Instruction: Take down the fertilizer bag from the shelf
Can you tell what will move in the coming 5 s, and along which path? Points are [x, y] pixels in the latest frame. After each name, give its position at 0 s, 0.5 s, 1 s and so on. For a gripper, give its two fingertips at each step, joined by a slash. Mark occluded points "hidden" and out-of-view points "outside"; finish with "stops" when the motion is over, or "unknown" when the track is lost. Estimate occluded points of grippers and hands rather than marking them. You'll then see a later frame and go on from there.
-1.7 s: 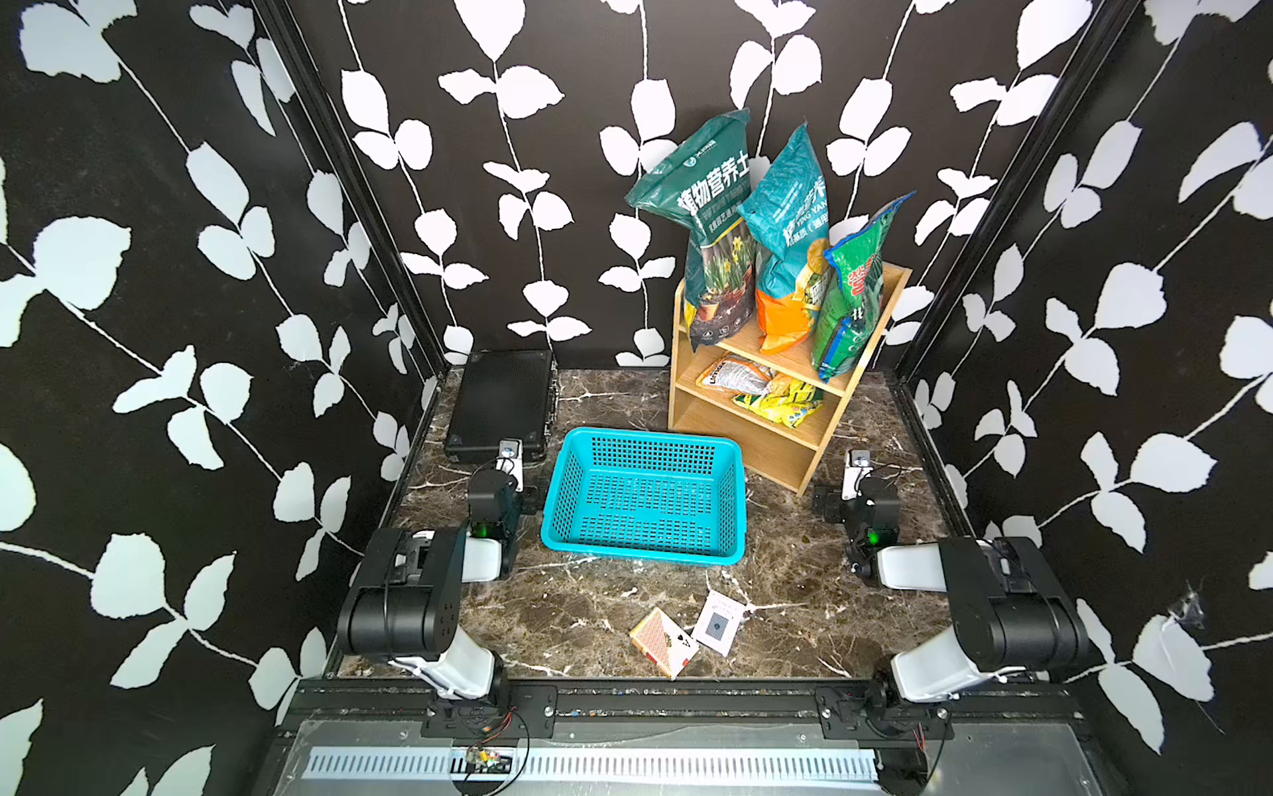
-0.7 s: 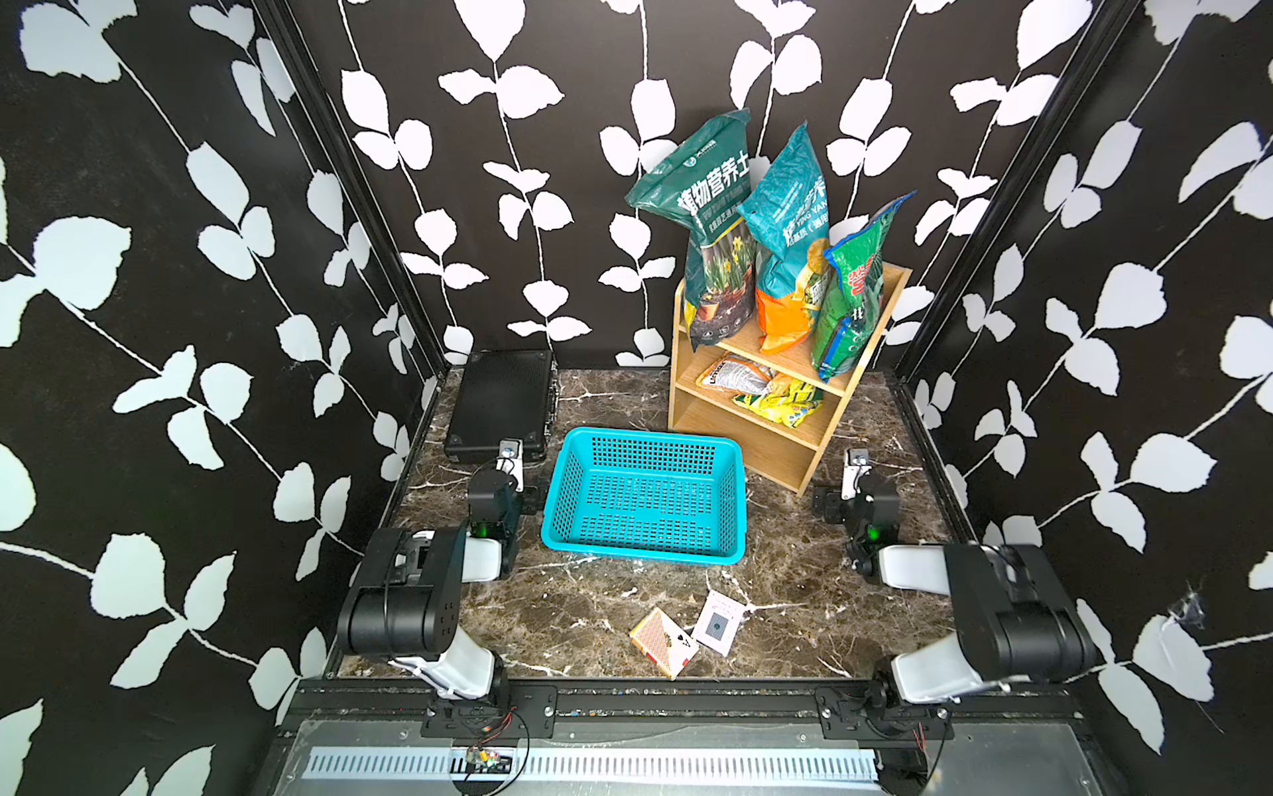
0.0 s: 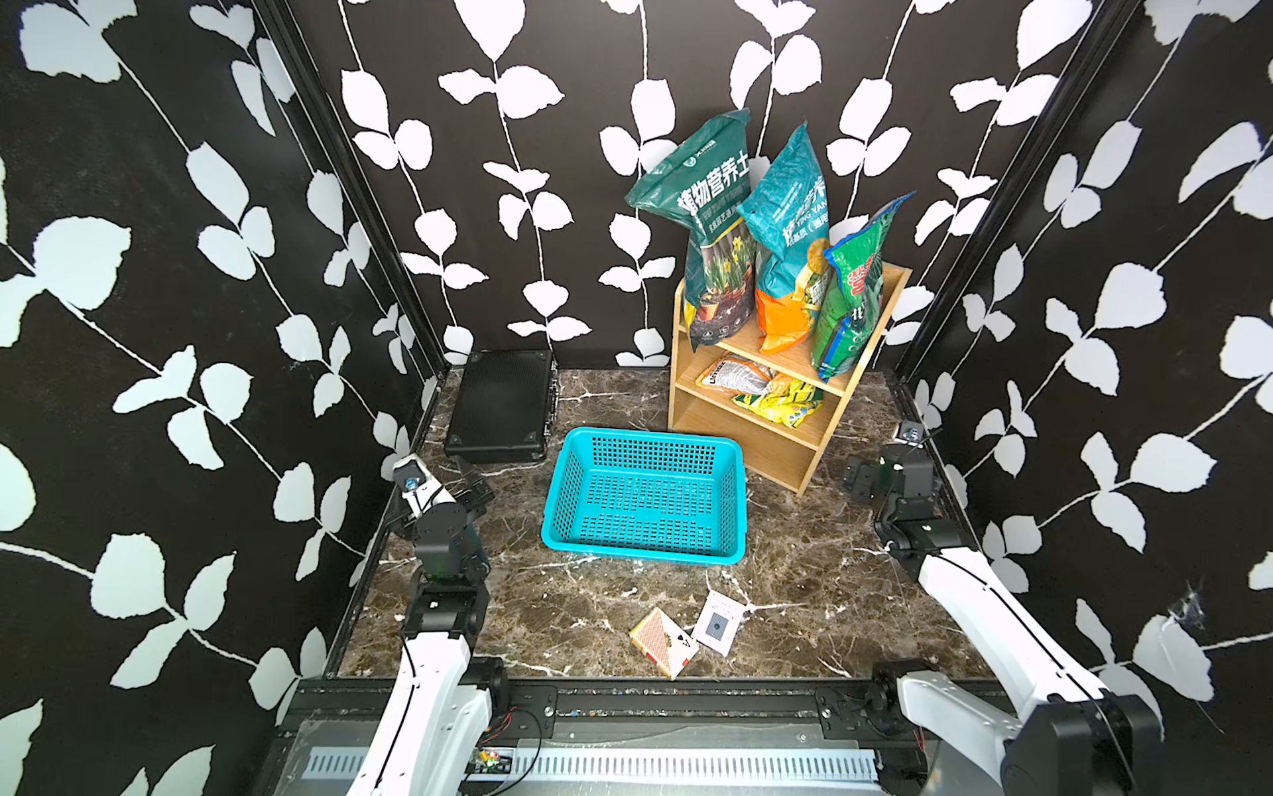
green bag with blue top: [851, 291] [851, 291] [851, 291] [851, 291] [852, 291] [843, 305] [827, 345] [744, 391] [648, 433] [607, 454] [589, 460]
left gripper: [406, 513]/[475, 472] [419, 443]/[464, 420] [439, 401]/[465, 392] [489, 436]/[510, 441] [519, 428]/[533, 458] [519, 428]/[533, 458] [517, 433]/[531, 464] [512, 444]/[525, 475] [506, 447]/[521, 478] stops
right gripper: [849, 468]/[907, 462] [877, 427]/[923, 413] [893, 384]/[924, 357] [855, 350]/[877, 309] [826, 322]/[859, 299] [816, 320]/[851, 314] [808, 374]/[837, 367] [740, 437]/[762, 426] [650, 469]/[670, 456] [610, 482]/[630, 468] [594, 490]/[614, 476]

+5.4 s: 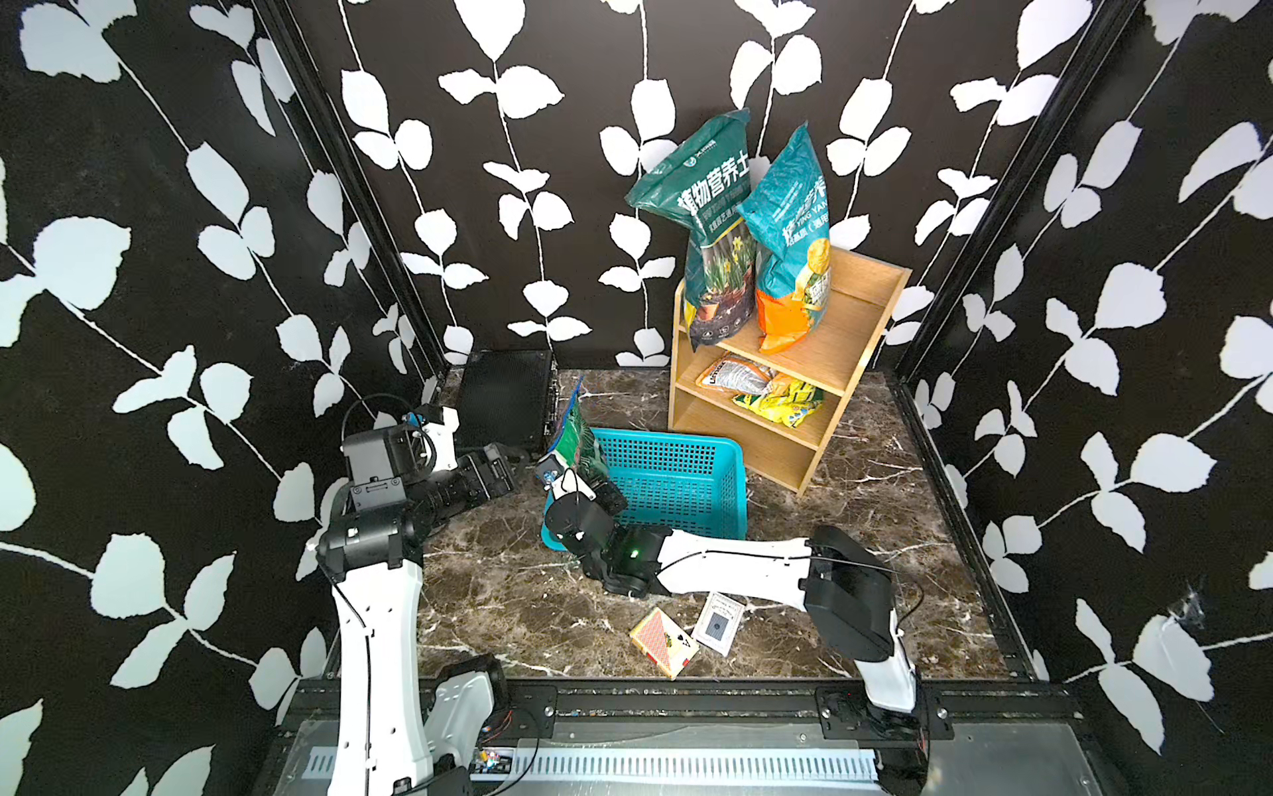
right gripper: [585, 490]/[605, 476] [582, 492]/[604, 478] [563, 502]/[600, 486] [525, 517]/[597, 488] [574, 473]/[660, 433] [656, 390]/[760, 338] [788, 283]/[869, 263] [734, 304]/[830, 278] [724, 302]/[813, 273] [729, 293]/[806, 267] [758, 285]/[805, 269]

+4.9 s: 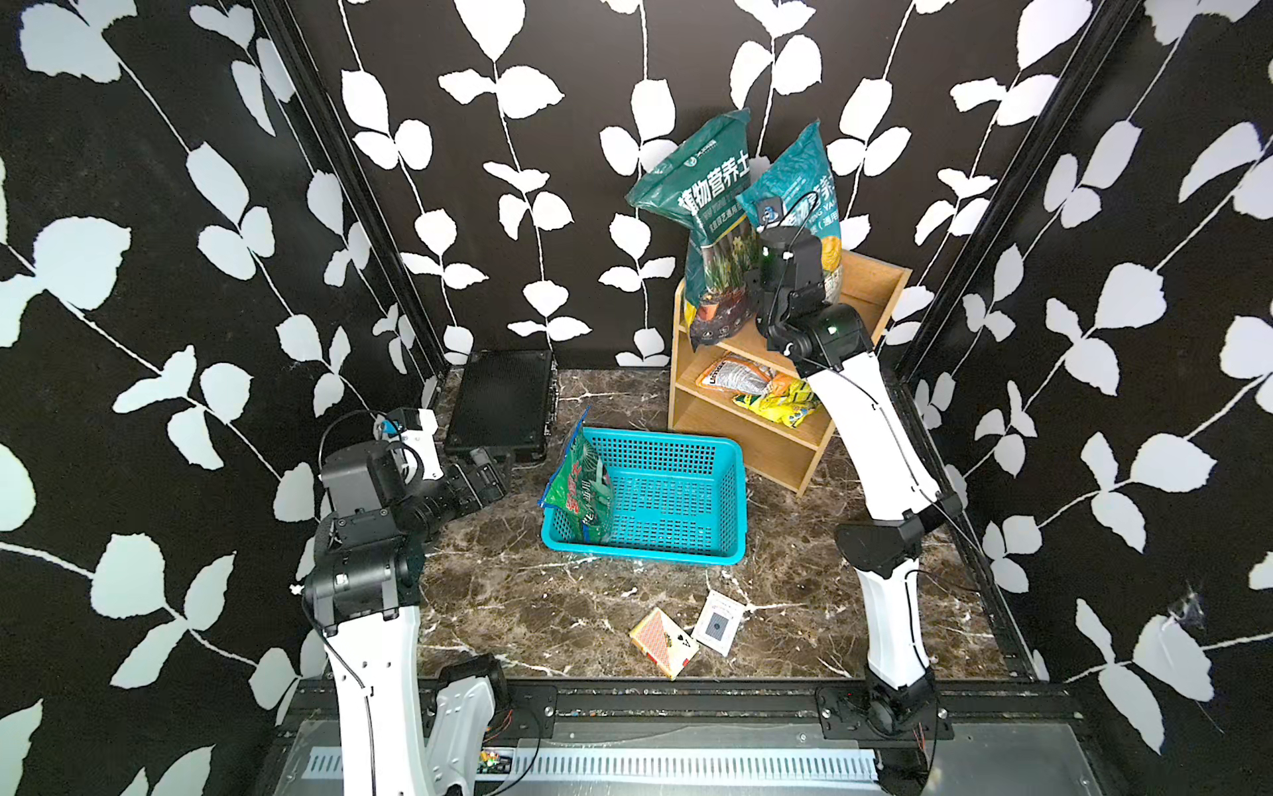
teal and orange bag: [796, 237] [795, 244] [806, 271] [773, 312] [689, 353] [643, 380] [623, 401] [613, 417] [612, 432] [617, 450] [620, 463]
right gripper: [758, 285]/[806, 269] [763, 291]/[807, 276] [781, 321]/[819, 306] [759, 375]/[791, 358] [688, 422]/[718, 402] [644, 443]/[675, 423] [625, 457]/[656, 436] [615, 469]/[645, 450] [613, 481]/[643, 463] [613, 499]/[645, 480] [588, 509]/[633, 481]

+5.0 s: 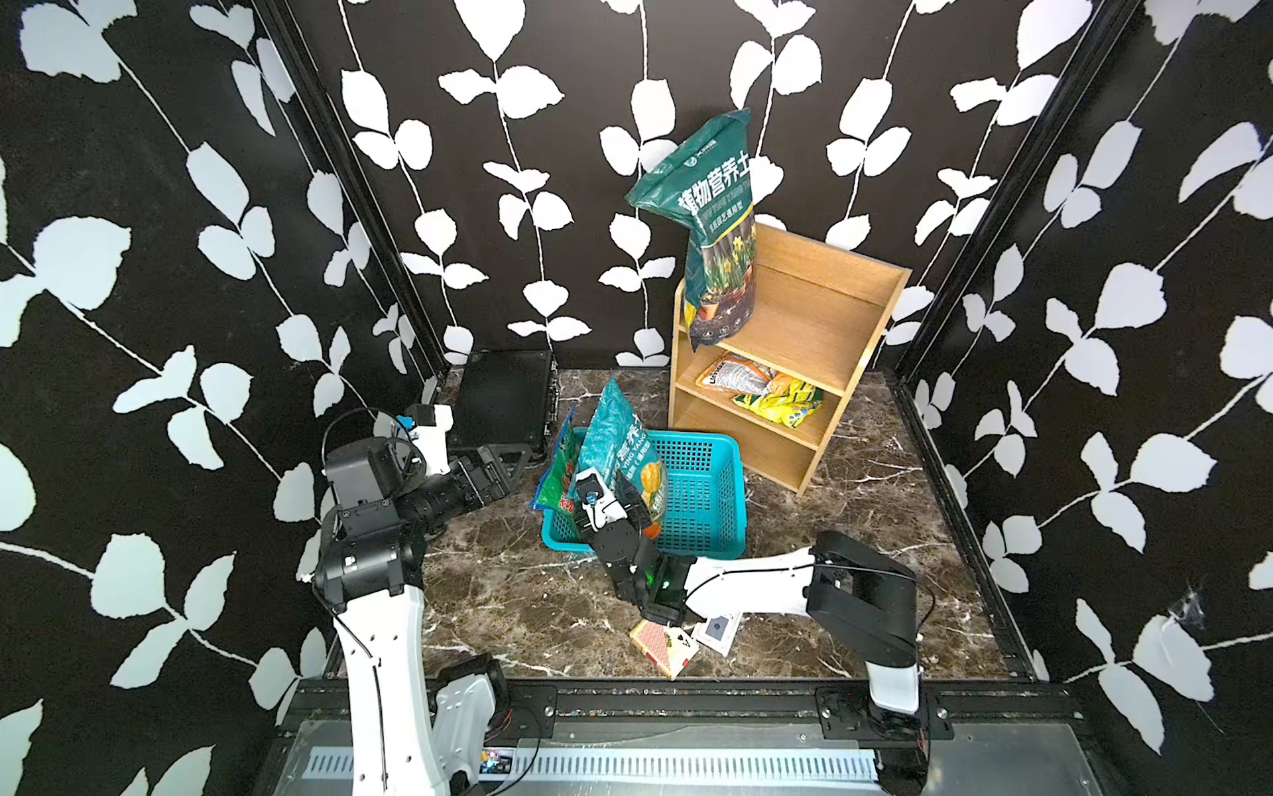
large dark green soil bag: [708, 225] [708, 225] [708, 225] [708, 225] [708, 225] [708, 225] [708, 225] [708, 226] [712, 245] [702, 328] [703, 369]
right gripper: [587, 509]/[633, 482] [561, 509]/[621, 470] [582, 482]/[656, 423] [626, 403]/[732, 349] [650, 328]/[759, 286] [655, 295]/[752, 259] [676, 281]/[756, 247] [687, 283]/[742, 257] [706, 300]/[742, 280] [714, 377]/[742, 358] [726, 424]/[750, 404]

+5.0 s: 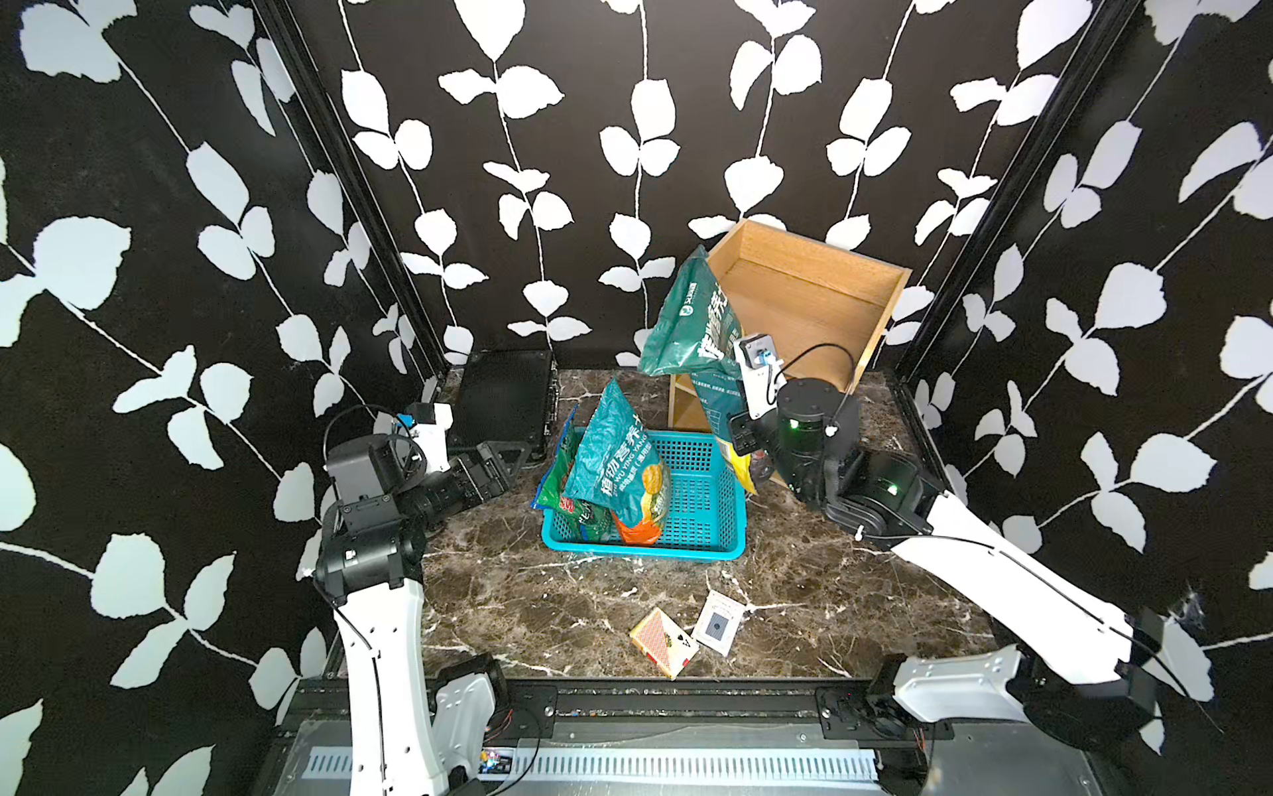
large dark green soil bag: [706, 366] [652, 406] [642, 408] [644, 419] [650, 430] [656, 440] [666, 452] stops
right gripper: [730, 422]/[754, 402] [670, 450]/[694, 430] [658, 450]/[682, 430] [655, 462]/[688, 440] [649, 466]/[698, 440] [642, 470]/[708, 440] [716, 436]/[764, 412] [738, 417]/[771, 407] [748, 392]/[775, 387] [747, 379]/[774, 372] [744, 382]/[769, 372]

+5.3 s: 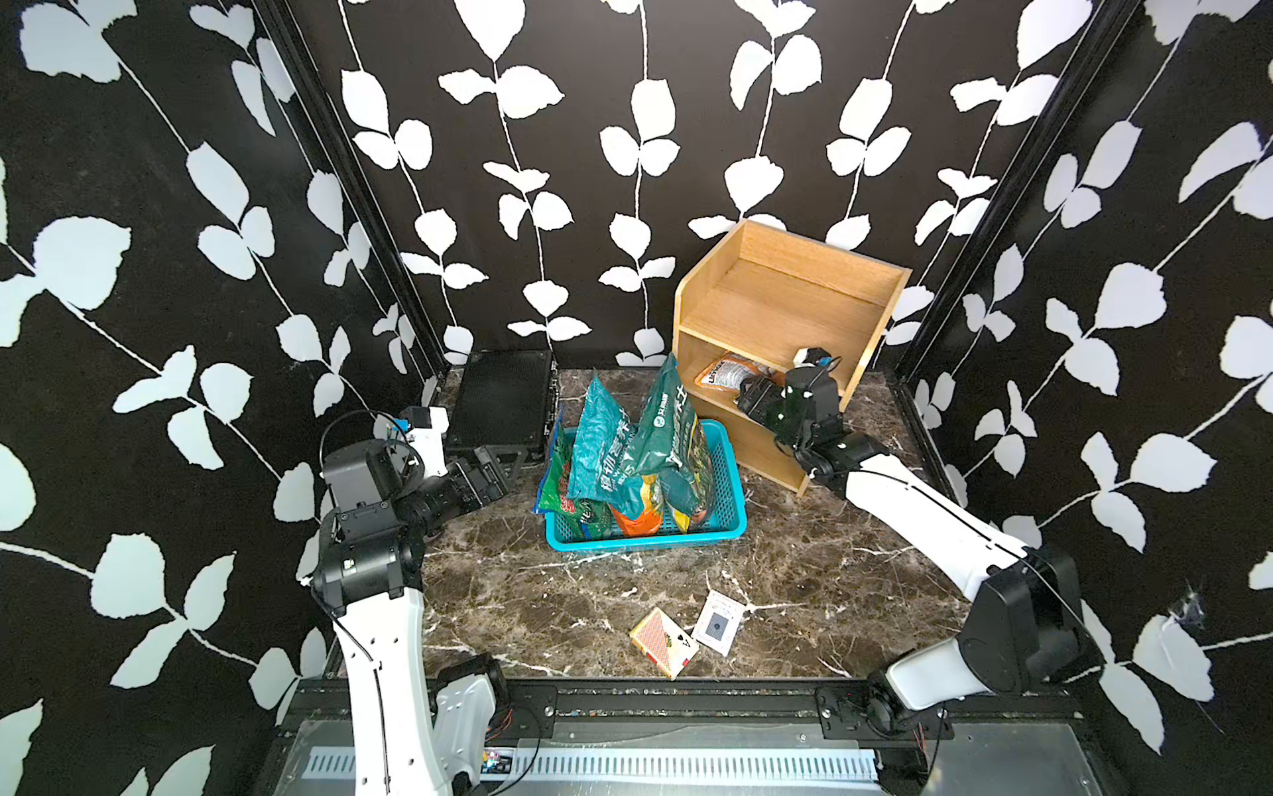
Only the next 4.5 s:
white and orange packet: [734, 374] [734, 375] [734, 389] [733, 400] [741, 412] [735, 431] [702, 453] [674, 463] [636, 486] [611, 505]
right gripper: [742, 384]/[766, 372] [749, 387]/[759, 379] [737, 397]/[746, 390] [728, 403]/[736, 397] [738, 395]/[746, 389] [734, 399]/[742, 393] [710, 419]/[718, 413] [677, 432]/[685, 426] [624, 461]/[634, 455] [587, 492]/[599, 484]

